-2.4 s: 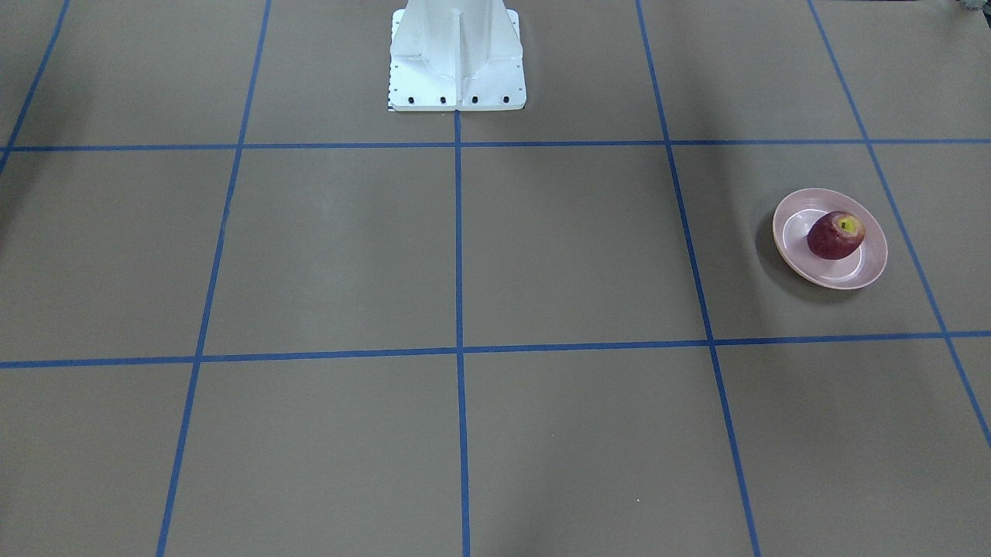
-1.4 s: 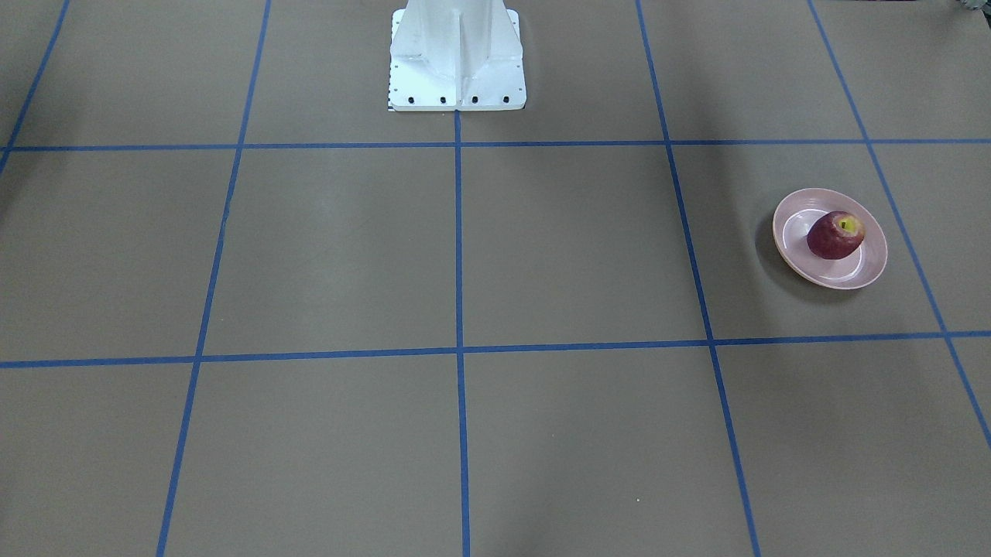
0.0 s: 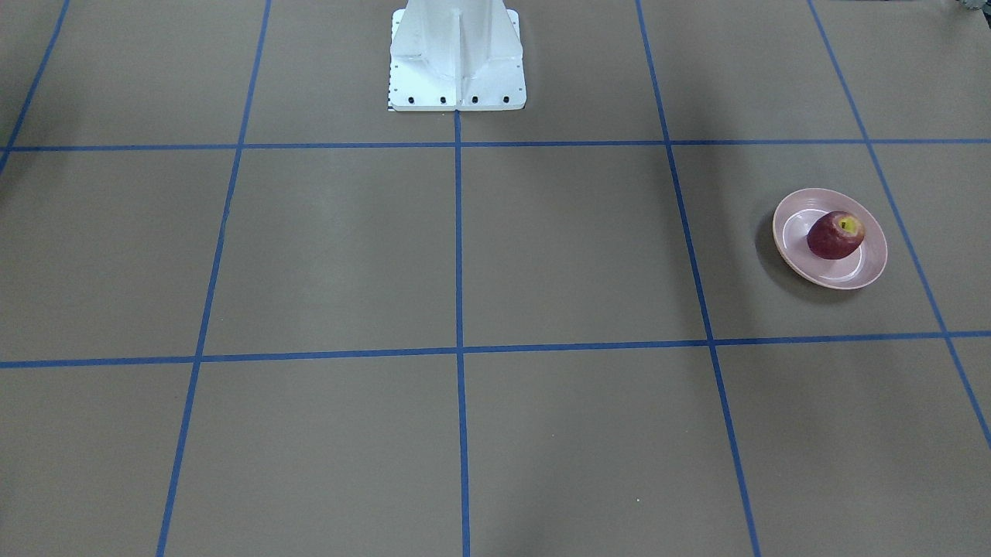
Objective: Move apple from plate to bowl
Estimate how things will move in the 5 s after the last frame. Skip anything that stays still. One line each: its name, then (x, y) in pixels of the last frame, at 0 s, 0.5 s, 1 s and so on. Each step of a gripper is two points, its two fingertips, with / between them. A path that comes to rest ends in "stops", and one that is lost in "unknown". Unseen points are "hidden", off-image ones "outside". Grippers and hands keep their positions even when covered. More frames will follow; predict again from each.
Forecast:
small pink bowl: hidden hidden hidden (14, 371) (202, 334) (374, 300) (413, 301) (451, 302) (457, 300) stops
robot's right gripper: outside outside outside outside (197, 339)/(194, 339) (344, 302)/(341, 302) (394, 314)/(392, 314) (416, 301)/(414, 301) (422, 302)/(419, 302) (423, 298)/(421, 298) (444, 293)/(413, 296)

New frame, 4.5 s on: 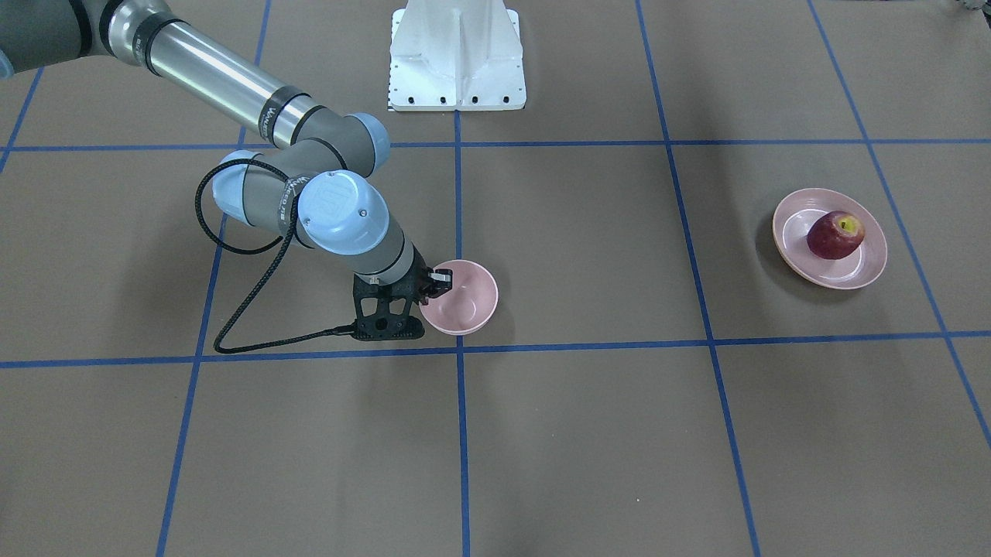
robot's left gripper: outside outside outside outside/(955, 181) (936, 200)/(884, 202) (900, 211)/(847, 211) (891, 225)/(839, 226) (884, 237)/(832, 237) (880, 237)/(829, 237) (858, 234)/(808, 234) (856, 234)/(807, 234)
robot's right gripper: (423, 298)/(421, 298) (443, 293)/(414, 296) (437, 282)/(377, 290) (307, 303)/(245, 309) (225, 314)/(163, 322) (243, 306)/(182, 316) (252, 302)/(191, 313) stops

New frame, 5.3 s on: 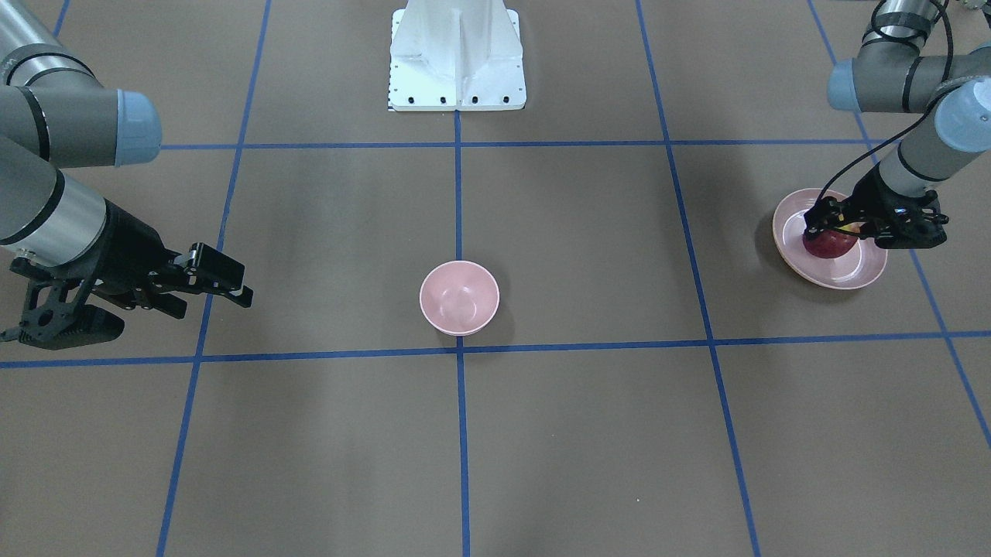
red apple: (832, 235) (828, 239) (825, 242) (820, 246) (673, 259) (535, 272) (472, 285) (461, 291) (459, 296) (459, 301) (459, 304)
robot's left gripper: (856, 236)/(807, 237) (848, 239)/(806, 239) (882, 222)/(839, 223) (837, 245)/(792, 251) (650, 265)/(603, 274) (540, 271)/(490, 279) (497, 284)/(449, 293) (487, 286)/(441, 295) (487, 293)/(442, 302) (489, 291)/(435, 301) (508, 272)/(449, 283)
robot's right gripper: (251, 301)/(190, 312) (250, 295)/(189, 308) (241, 293)/(180, 305) (178, 308)/(115, 318) (70, 316)/outside (16, 299)/outside (13, 295)/outside (14, 288)/outside stops

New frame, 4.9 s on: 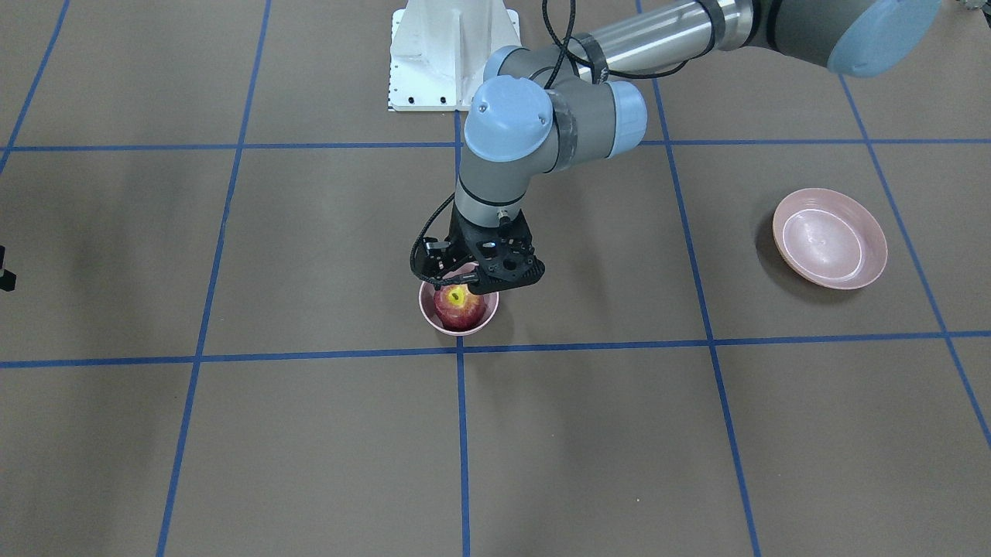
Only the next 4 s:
robot's left gripper: (496, 276)/(439, 287) (664, 283)/(599, 282) (939, 288)/(866, 281) outside outside outside outside outside outside
robot's right gripper: (12, 286)/outside outside outside outside outside outside stops

